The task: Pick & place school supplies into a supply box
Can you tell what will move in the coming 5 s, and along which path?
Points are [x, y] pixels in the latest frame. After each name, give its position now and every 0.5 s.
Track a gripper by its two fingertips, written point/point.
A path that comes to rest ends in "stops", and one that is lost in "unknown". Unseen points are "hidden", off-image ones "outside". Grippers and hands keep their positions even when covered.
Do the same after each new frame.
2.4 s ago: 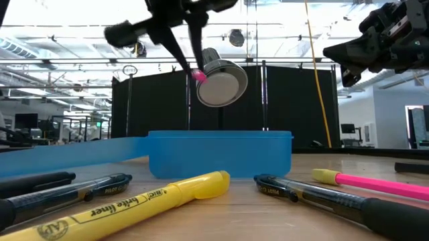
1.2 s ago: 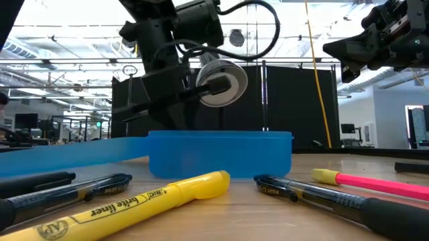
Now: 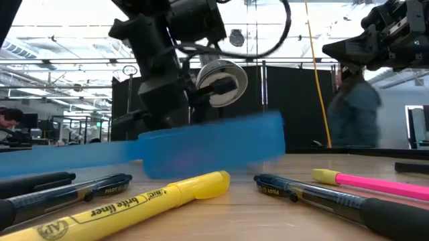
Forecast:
pink pen: [186, 163] [193, 164] [193, 164] [193, 164] [193, 164] [192, 164] [184, 163] [175, 163] stops
blue plastic supply box: [212, 146] [215, 155] [215, 155] [215, 155] [215, 155] [214, 155] [207, 154] [198, 154] stops
robot's left gripper: [210, 152]/[192, 159] [218, 51]/[205, 61] [250, 83]/[249, 85] [260, 131]/[260, 131] [237, 144]/[237, 145] [230, 152]/[229, 152] [211, 166]/[211, 166] [201, 158]/[201, 158] [189, 155]/[189, 156] [180, 141]/[180, 141] outside

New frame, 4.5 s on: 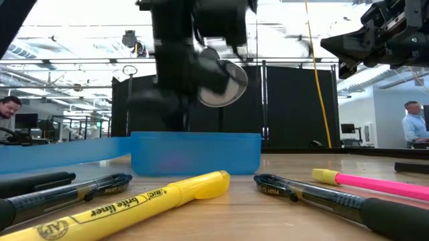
pink pen: [173, 163] [173, 163] [173, 163] [173, 163] [173, 163] [173, 163] [173, 163] [175, 163] [188, 164] stops
blue plastic supply box: [196, 154] [196, 154] [196, 154] [196, 154] [196, 154] [196, 154] [196, 154] [197, 154] [206, 155] stops
robot's left gripper: [180, 141]/[180, 141] outside [112, 28]/[112, 28] [79, 123]/[79, 123] [32, 137]/[32, 137] [36, 155]/[36, 155] [43, 165]/[43, 165] [61, 164]/[61, 164] [83, 159]/[83, 159] [90, 115]/[90, 115] [56, 11]/[55, 10]
robot's right gripper: [323, 47]/[323, 47] [323, 51]/[323, 51] [319, 55]/[319, 55] [305, 74]/[305, 74] [303, 67]/[303, 67] [303, 67]/[303, 67] [303, 67]/[303, 67] [303, 67]/[303, 67] [303, 67]/[303, 67] [306, 63]/[306, 63] [303, 63]/[303, 63]

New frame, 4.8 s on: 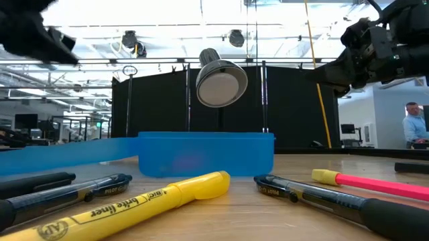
robot's left gripper: [79, 60]/[78, 60] [71, 30]/[70, 30] [67, 45]/[67, 45] [69, 50]/[67, 50] [78, 53]/[75, 52] [78, 52]/[75, 51] [77, 56]/[74, 55] stops
robot's right gripper: [303, 65]/[303, 65] [303, 63]/[303, 63] [310, 50]/[310, 50] [303, 21]/[303, 21] outside [420, 75]/[420, 75] [405, 126]/[419, 125] [390, 126]/[413, 125] [416, 151]/outside outside outside

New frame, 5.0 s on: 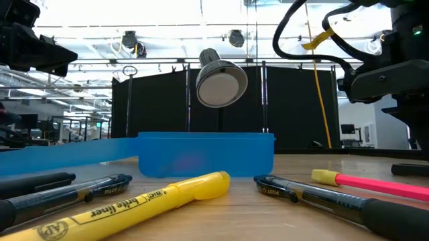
black pen: [416, 171] [403, 158] [390, 145] [358, 110] [294, 56] [227, 65] [212, 105] [214, 125] hidden hidden hidden
robot's left gripper: [77, 56]/[74, 55] [77, 56]/[74, 55] [77, 56]/[74, 55] [77, 56]/[74, 55] [77, 53]/[74, 52] [77, 52]/[75, 51] [77, 52]/[75, 51] [77, 51]/[74, 49] [77, 50]/[74, 49] [77, 47]/[74, 45] [74, 44]/[71, 43]
robot's right gripper: outside [423, 169]/[428, 168] [374, 126]/[376, 127] [333, 103]/[334, 104] [274, 34]/[275, 36] [229, 58]/[230, 60] [215, 103]/[216, 104] [224, 116]/[225, 117] [217, 111]/[218, 112] [215, 131]/[217, 132] [215, 142]/[217, 143]

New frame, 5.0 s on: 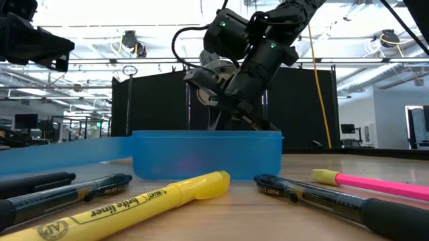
pink pen: [192, 165] [196, 165] [199, 165] stops
robot's left gripper: [74, 44]/[71, 43] [73, 48]/[70, 47] [73, 49]/[70, 48] [89, 64]/[88, 63] [84, 68]/[83, 65] outside outside outside outside outside outside
robot's right gripper: [215, 142]/[217, 143] [211, 138]/[221, 144] [211, 53]/[218, 61] [266, 24]/[266, 24] [308, 64]/[308, 64] [333, 92]/[333, 92] [349, 74]/[348, 74] [356, 39]/[356, 39] outside [414, 6]/[414, 6] [415, 15]/[415, 15]

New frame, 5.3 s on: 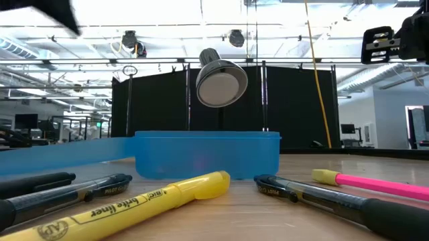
matte black click pen: [32, 184] [32, 184] [32, 184] [29, 185] [28, 185] [28, 184] [28, 183] [28, 190] [30, 191] [27, 189] [24, 188]
robot's left gripper: [79, 40]/[79, 40] [20, 101]/[21, 101] [14, 141]/[39, 131] [16, 159]/[53, 151] [23, 204]/[59, 203] outside [47, 165]/[52, 164] [9, 162]/[12, 161] [33, 179]/[54, 169] outside outside
robot's right gripper: [414, 15]/[414, 15] [414, 16]/[414, 16] [414, 17]/[414, 17] [414, 20]/[414, 20] [414, 21]/[414, 21] [414, 21]/[414, 21] [414, 20]/[414, 20] [414, 19]/[414, 19] [413, 19]/[413, 19] [403, 23]/[403, 23] [403, 23]/[403, 23]

